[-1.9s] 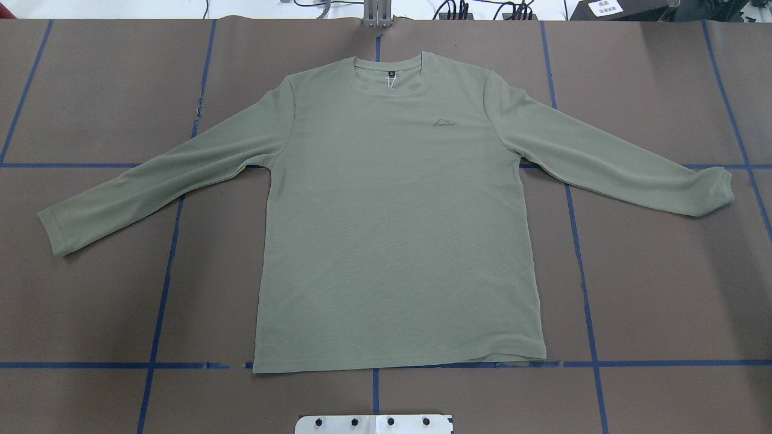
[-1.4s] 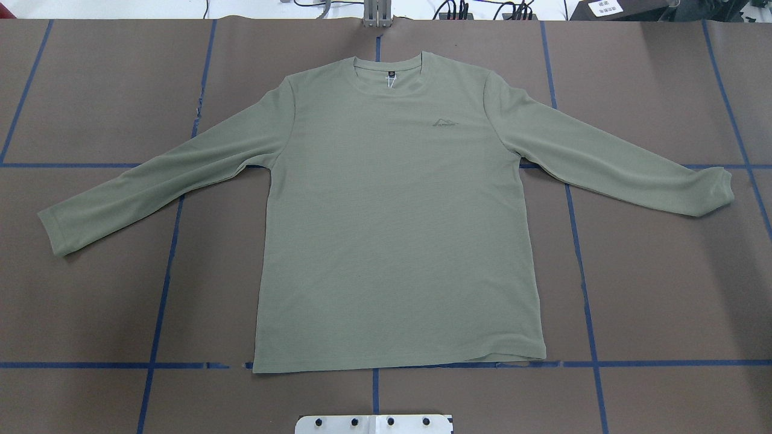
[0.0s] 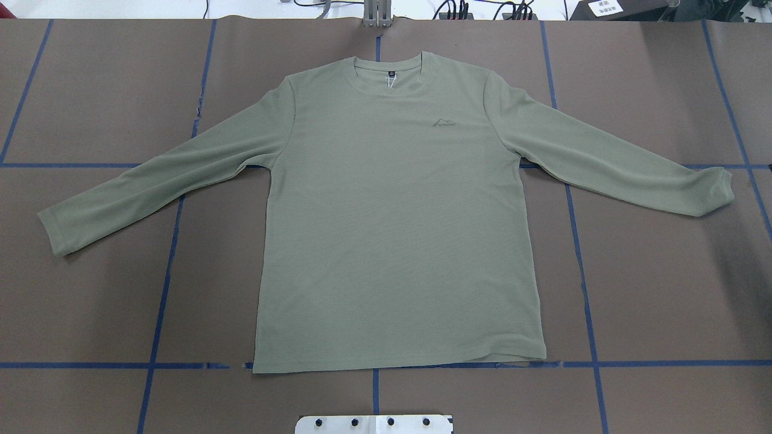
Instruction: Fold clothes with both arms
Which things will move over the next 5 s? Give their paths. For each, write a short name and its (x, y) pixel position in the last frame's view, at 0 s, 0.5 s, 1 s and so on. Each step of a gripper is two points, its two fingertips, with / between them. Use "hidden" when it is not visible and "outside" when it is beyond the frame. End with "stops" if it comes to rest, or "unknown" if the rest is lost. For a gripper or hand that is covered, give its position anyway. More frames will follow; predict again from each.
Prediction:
robot's right gripper: (769, 171)/outside (730, 171)/(764, 164) (716, 179)/(751, 169) (712, 187)/(747, 178) (707, 191)/(741, 181) (707, 192)/(739, 183) (709, 195)/(741, 186) (710, 196)/(739, 188) (709, 194)/(723, 190) (712, 191)/(717, 190) (716, 172)/(717, 172)

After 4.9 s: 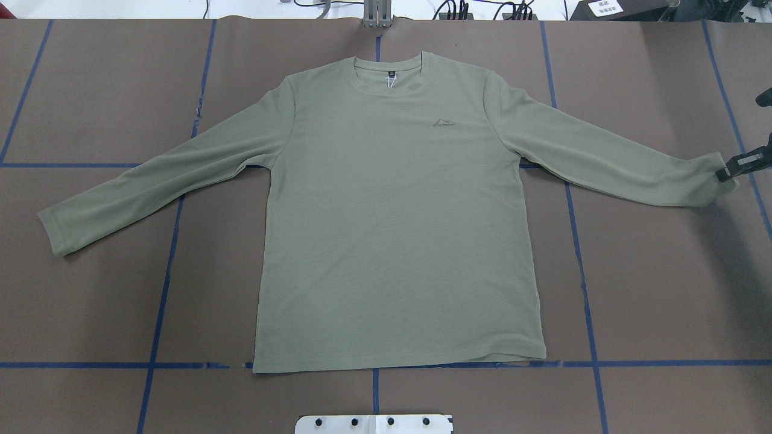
olive green long-sleeve shirt: (393, 210) (388, 210) (379, 211) (370, 213) stops
robot's right gripper: (717, 176)/(718, 176) (669, 139)/(670, 139) (555, 78)/(556, 78) (438, 68)/(439, 68) (363, 102)/(364, 102) (339, 116)/(340, 116) (298, 131)/(303, 129) (246, 134)/(281, 125) (266, 145)/(311, 137) (295, 153)/(336, 148) (297, 152)/(337, 148)

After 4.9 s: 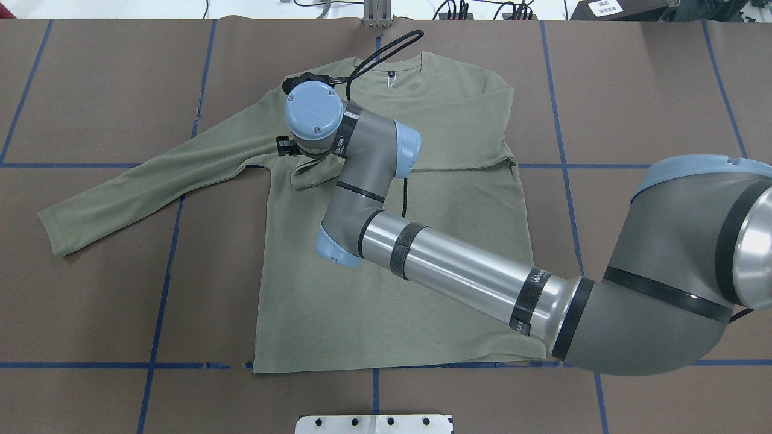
robot's left gripper: outside outside outside outside outside outside outside outside outside outside/(36, 186) (33, 224)/(76, 215)
robot's right gripper: (297, 152)/(337, 148) (293, 153)/(332, 148) (284, 155)/(323, 150) (283, 157)/(322, 151) (285, 157)/(324, 152) (283, 156)/(321, 151) (251, 148)/(292, 143) (245, 125)/(290, 121) (315, 86)/(366, 88) (455, 76)/(508, 74) (542, 73)/(595, 69)

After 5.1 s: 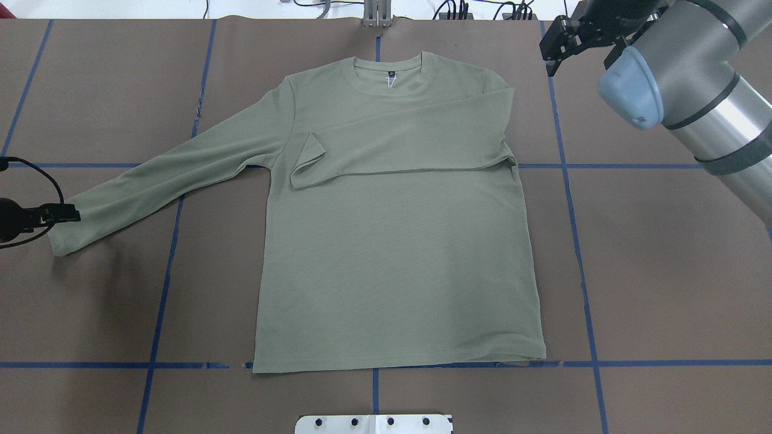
olive green long-sleeve shirt: (369, 215) (369, 215) (369, 215) (369, 215) (369, 215) (369, 215) (370, 215) (373, 215) (379, 214) (387, 213) (398, 217)
robot's left gripper: (33, 226)/(77, 216) (27, 233)/(71, 224) (27, 235)/(69, 227) (31, 235)/(67, 228) (47, 231)/(59, 229) (57, 228)/(57, 228) (74, 217)/(75, 217) (99, 204)/(100, 204) (141, 184)/(141, 184) (234, 146)/(235, 146) (379, 72)/(379, 72)
robot's right gripper: (548, 74)/(601, 69) (561, 77)/(614, 73) (559, 77)/(611, 73) (557, 76)/(609, 72) (555, 76)/(608, 72) (557, 77)/(609, 73) (561, 76)/(613, 72) (566, 72)/(619, 68) (576, 78)/(629, 75) (639, 103)/(692, 99) (731, 141)/outside

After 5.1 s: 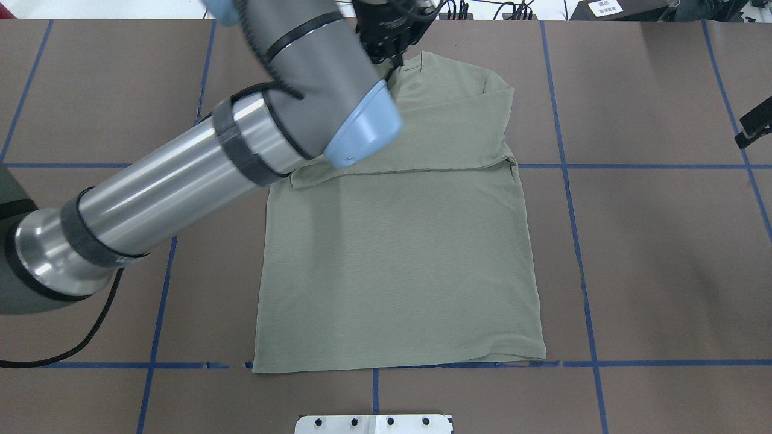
robot's left gripper: (399, 66)/(399, 65) (475, 105)/(476, 104) (502, 157)/(503, 157) (524, 168)/(543, 154) (498, 159)/(541, 133) (449, 167)/(495, 149) (325, 186)/(374, 181) (226, 214)/(277, 213) (200, 222)/(252, 222) stops
robot's right gripper: (740, 144)/outside (763, 151)/outside (762, 150)/outside (760, 148)/outside (753, 148)/outside (717, 144)/(765, 144) (644, 169)/(691, 173) (583, 242)/(630, 246) (539, 310)/(585, 313) (517, 332)/(563, 333) (514, 339)/(559, 339)

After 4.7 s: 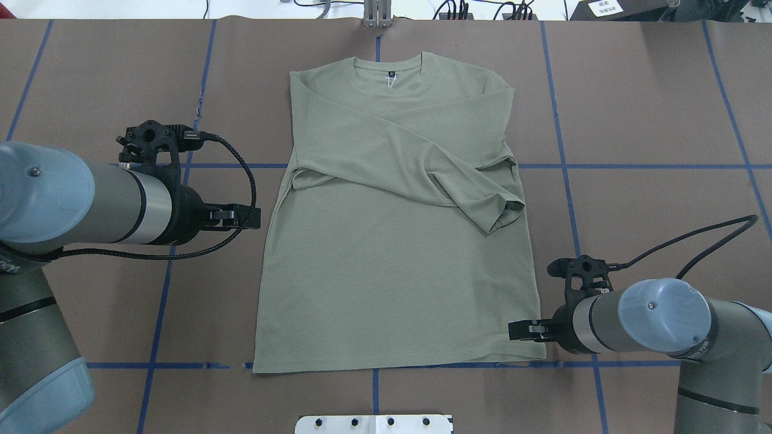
robot's left gripper: (202, 222)/(255, 221) (203, 222)/(256, 221) (203, 221)/(256, 221) (203, 220)/(256, 220) (202, 220)/(256, 220) (203, 228)/(256, 227) (230, 315)/(281, 309) (234, 351)/(283, 345) (236, 354)/(281, 349) (246, 359)/(276, 355) (251, 359)/(273, 356)
robot's right gripper: (515, 334)/(560, 334) (514, 342)/(559, 342) (517, 350)/(555, 350) (521, 355)/(551, 355) (532, 359)/(535, 358) (525, 356)/(527, 356) (516, 340)/(518, 340) (515, 329)/(517, 330) (516, 325)/(518, 325) stops

